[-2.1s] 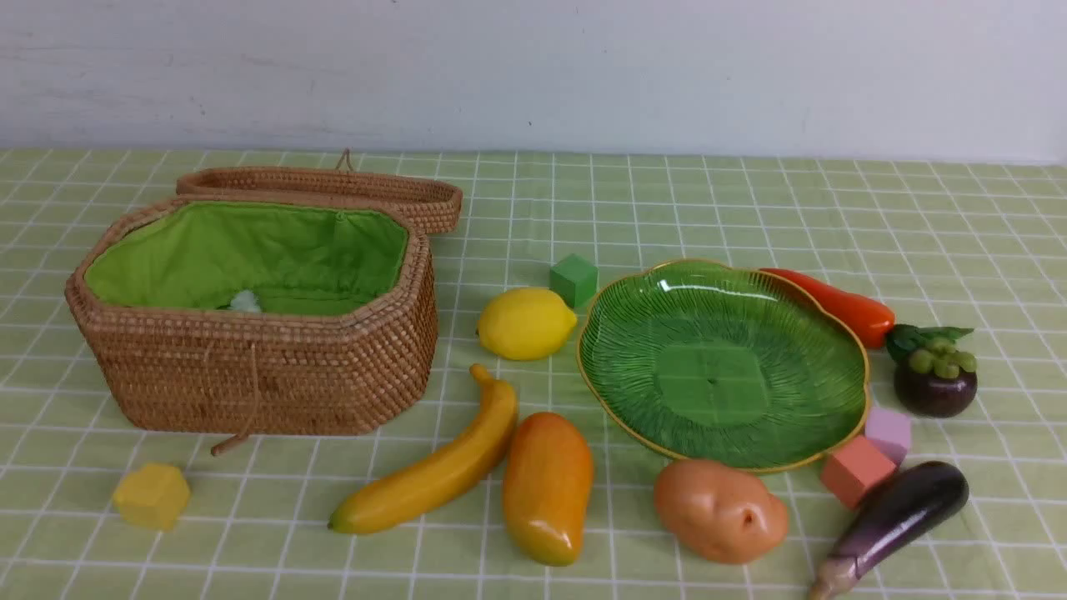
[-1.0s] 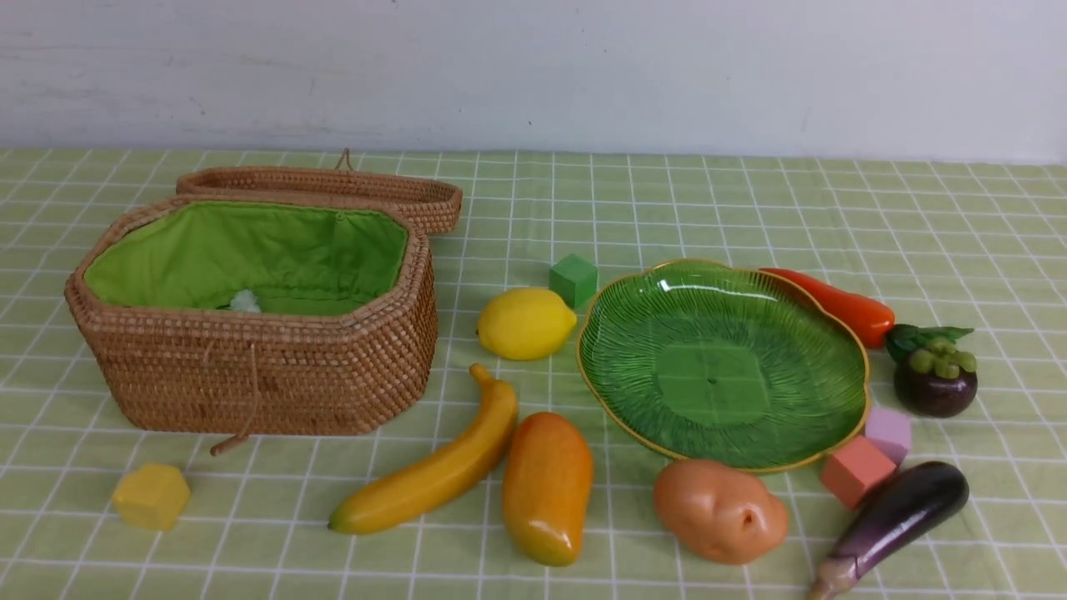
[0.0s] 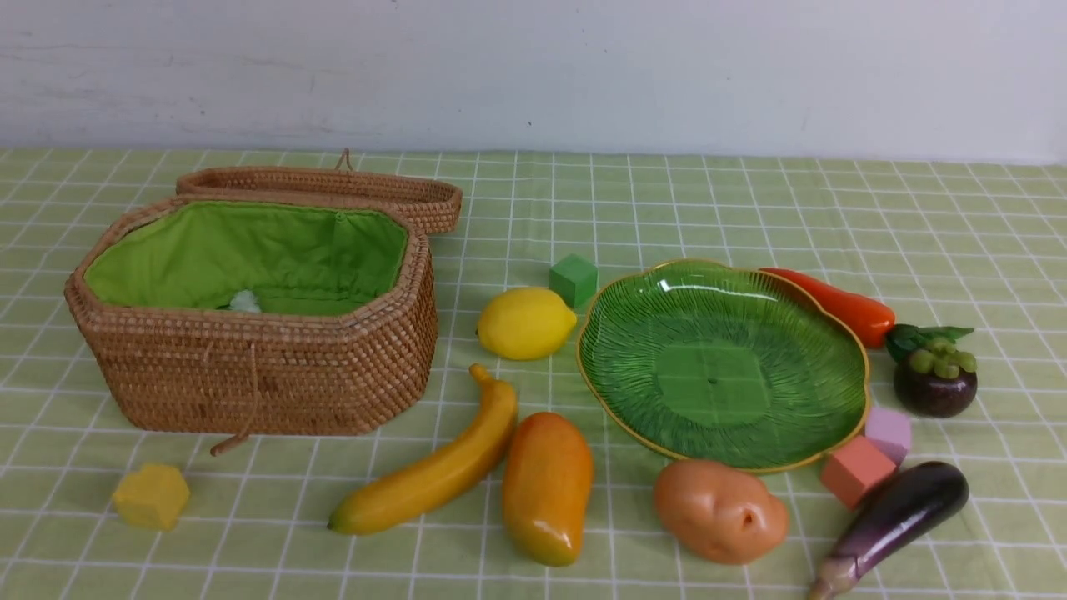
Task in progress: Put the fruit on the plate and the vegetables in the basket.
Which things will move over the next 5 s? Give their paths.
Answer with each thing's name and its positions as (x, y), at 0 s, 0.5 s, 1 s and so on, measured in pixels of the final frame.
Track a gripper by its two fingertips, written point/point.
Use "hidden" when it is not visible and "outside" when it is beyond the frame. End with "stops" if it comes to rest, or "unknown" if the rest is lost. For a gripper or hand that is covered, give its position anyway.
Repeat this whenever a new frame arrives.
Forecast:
yellow banana: (437, 467) (437, 467) (437, 467) (437, 467) (437, 467) (436, 471) (434, 482) (432, 484) (439, 448) (514, 406) (631, 369)
robot's left gripper: outside (126, 501)/(126, 501) (249, 489)/(249, 489) (399, 526)/(399, 526) (415, 481)/(435, 499) (419, 456)/(447, 491) (420, 477)/(444, 507) (419, 493)/(445, 523) (423, 452)/(454, 480) (455, 423)/(490, 448) (680, 338)/(719, 369)

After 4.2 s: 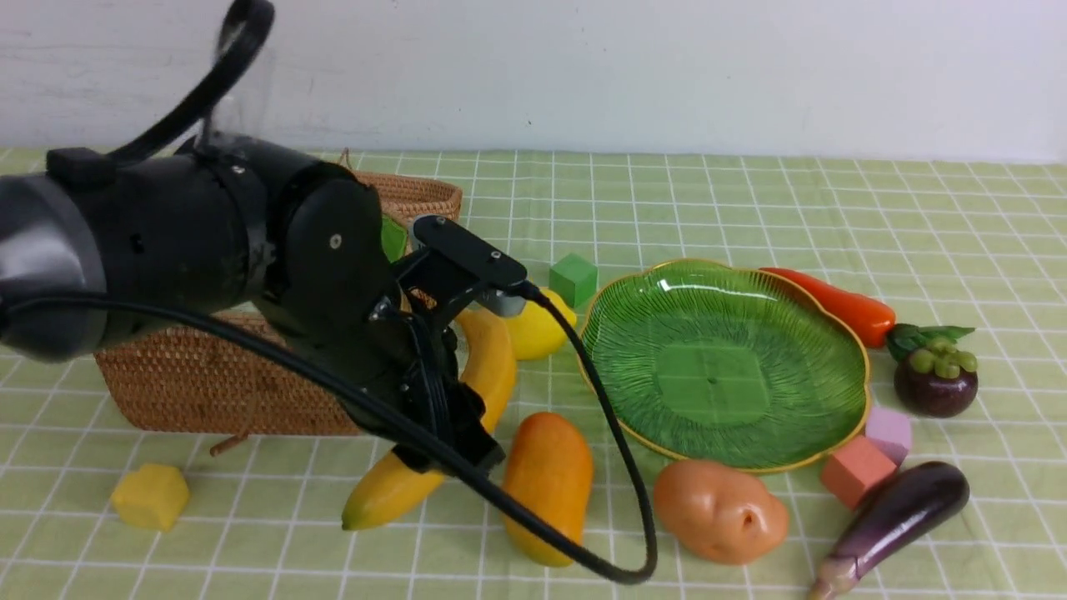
yellow banana: (443, 428) (561, 391) (678, 355) (768, 320) (756, 313) (756, 362) (717, 372) (717, 372) (717, 373) (719, 378) (721, 384)
orange mango: (547, 487) (547, 487) (547, 487) (547, 487) (547, 487) (547, 487) (547, 487) (543, 490) (545, 481) (588, 418) (630, 355)
robot's left gripper: (428, 435)/(460, 462) (533, 372)/(569, 401) (751, 347)/(788, 377) (748, 331)/(780, 354) (721, 314)/(789, 354) (648, 304)/(648, 304) (503, 525)/(505, 526) (511, 485)/(599, 519) (489, 511)/(558, 540) (601, 318)/(677, 350) (649, 301)/(713, 334)

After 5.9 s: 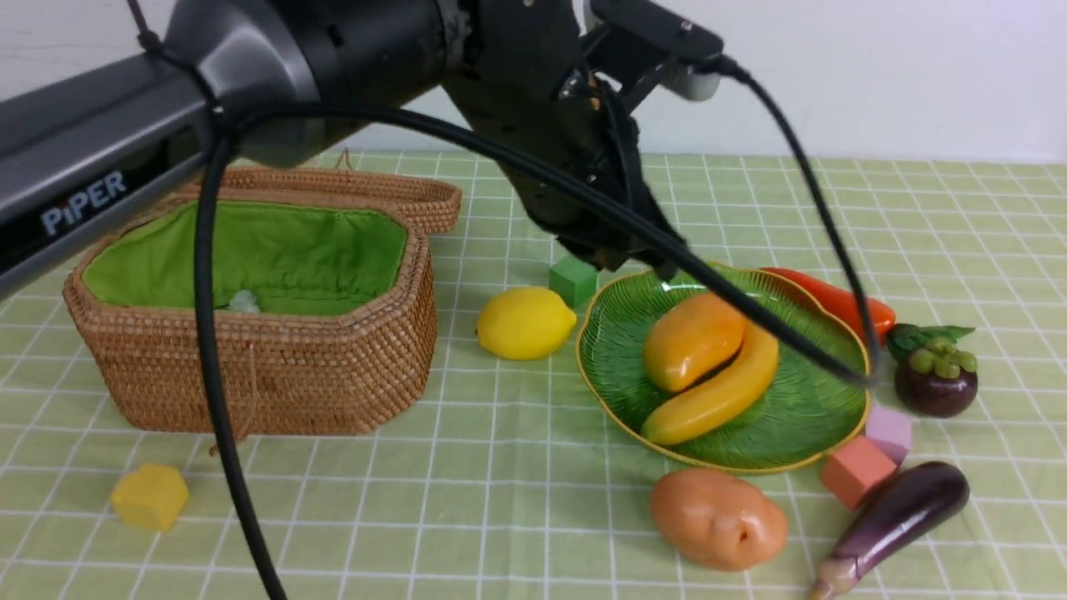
yellow lemon: (525, 323) (525, 323) (522, 323) (519, 322) (517, 326) (523, 339) (525, 340) (525, 338) (522, 327) (514, 303) (544, 281)
robot's left gripper: (613, 248)/(620, 253) (555, 268)/(559, 274) (532, 257)/(564, 320) (529, 288)/(550, 337) (522, 294)/(543, 341) (547, 276)/(547, 276) (533, 275)/(554, 313) (522, 307)/(550, 366) (521, 320)/(546, 374) (506, 298)/(535, 352) (500, 243)/(542, 295)

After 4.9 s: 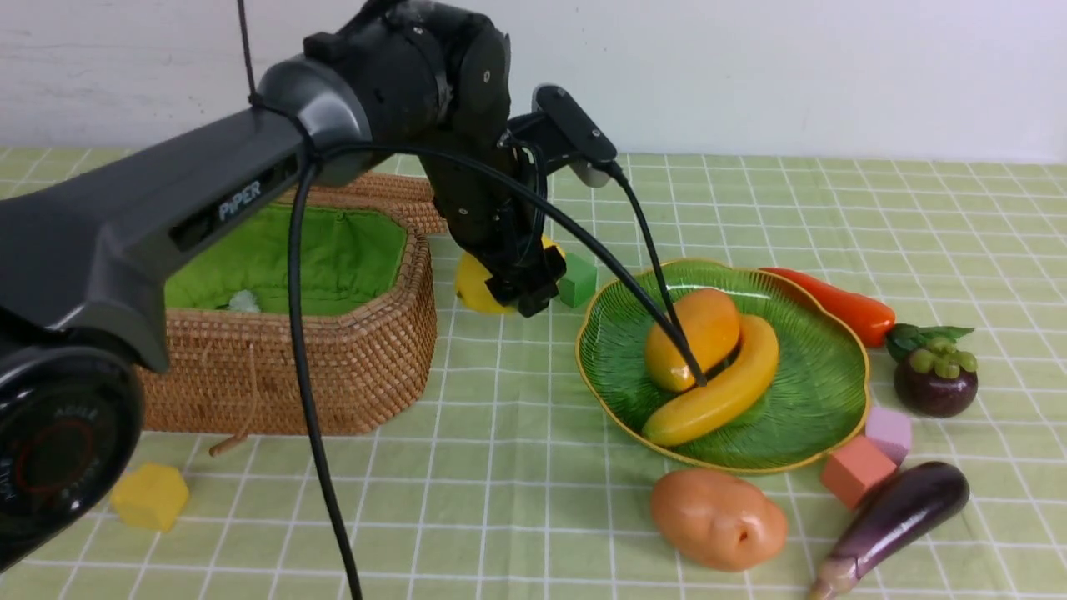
yellow lemon: (507, 277) (652, 296) (816, 330) (814, 350) (817, 353) (819, 350) (822, 342) (826, 339) (833, 336) (838, 344) (818, 365)
robot's left gripper: (498, 251)/(536, 305) (649, 266)/(698, 323) (793, 315)/(853, 371) (795, 326)/(858, 380) (800, 329)/(865, 381) (799, 327)/(871, 371) (802, 320)/(874, 363) (808, 307)/(880, 348) (811, 313)/(886, 354) (824, 327)/(904, 353) (804, 342)/(883, 392)

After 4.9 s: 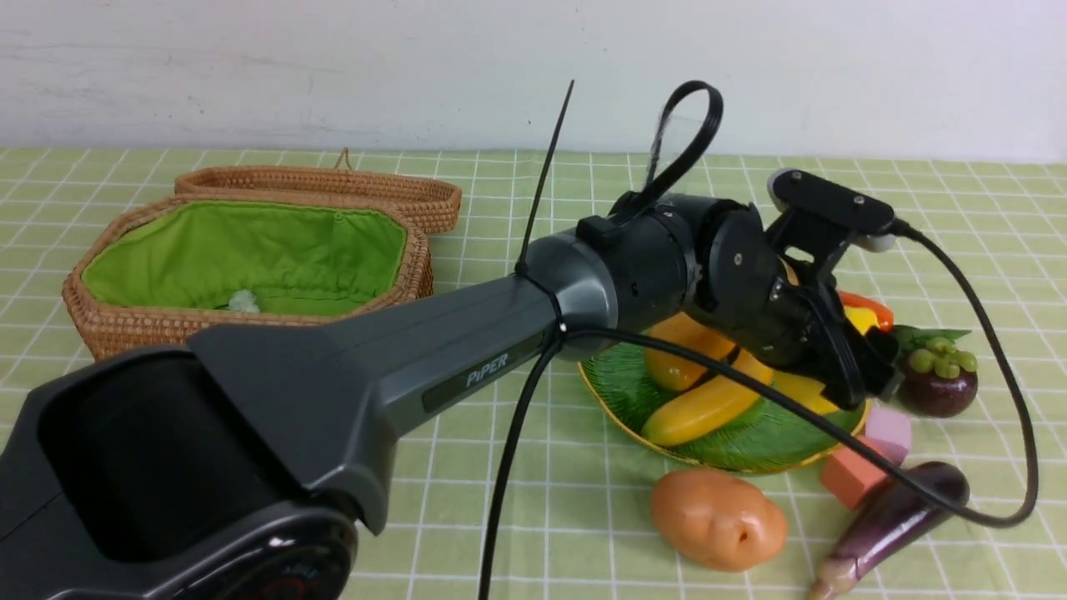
orange mango: (694, 338) (676, 311) (666, 341) (657, 336) (661, 334) (665, 336) stops
yellow lemon: (824, 358) (791, 401) stops
brown potato: (717, 518) (717, 518) (717, 518) (717, 518) (717, 518) (717, 518) (717, 518) (715, 516) (710, 522) (705, 544) (703, 546)
robot's left gripper: (808, 336)/(887, 379) (803, 360)/(870, 409) (791, 405)/(832, 440) (775, 391)/(775, 391) (619, 326)/(619, 326) (262, 509)/(262, 509) (190, 510)/(190, 510) (188, 473)/(188, 473) (190, 531)/(190, 531) (190, 532)/(190, 532) (190, 516)/(190, 516)
robot's right gripper: outside outside outside outside outside (835, 506)/(852, 482) (725, 523)/(760, 469) (695, 542)/(732, 475) (684, 565)/(724, 501) (673, 588)/(716, 525) (672, 589)/(712, 529)

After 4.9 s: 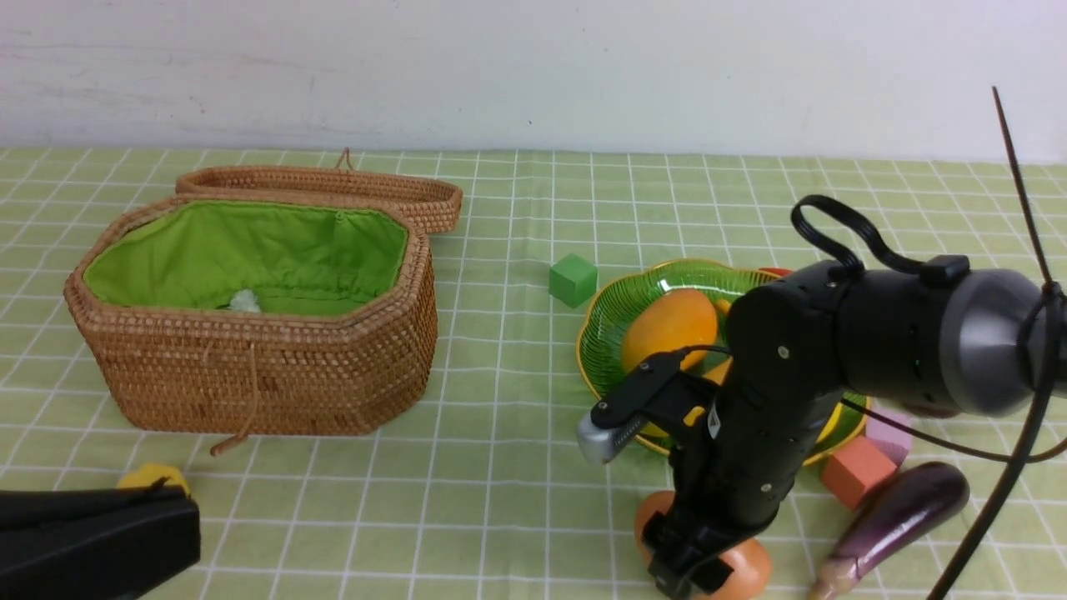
brown potato: (702, 547) (705, 543) (644, 409) (486, 225) (381, 258) (289, 288) (267, 302) (309, 304) stops
purple eggplant: (894, 523) (894, 523) (894, 523) (894, 523) (894, 523) (894, 523) (894, 523) (894, 523) (894, 523) (901, 526) (919, 531)
robot's left gripper: (190, 524)/(190, 524) (190, 512)/(190, 512) (189, 499)/(189, 499) (50, 282)/(50, 282) outside outside outside (139, 409)/(140, 411) (184, 477)/(185, 479) stops
robot's right gripper: (672, 589)/(713, 530) (673, 587)/(714, 527) (638, 472)/(694, 422) (410, 211)/(474, 183) (221, 196)/(283, 156) (227, 210)/(294, 156) (506, 142)/(521, 137) (884, 287)/(890, 286) (898, 504)/(980, 532) (832, 530)/(911, 561) (845, 546)/(895, 566)

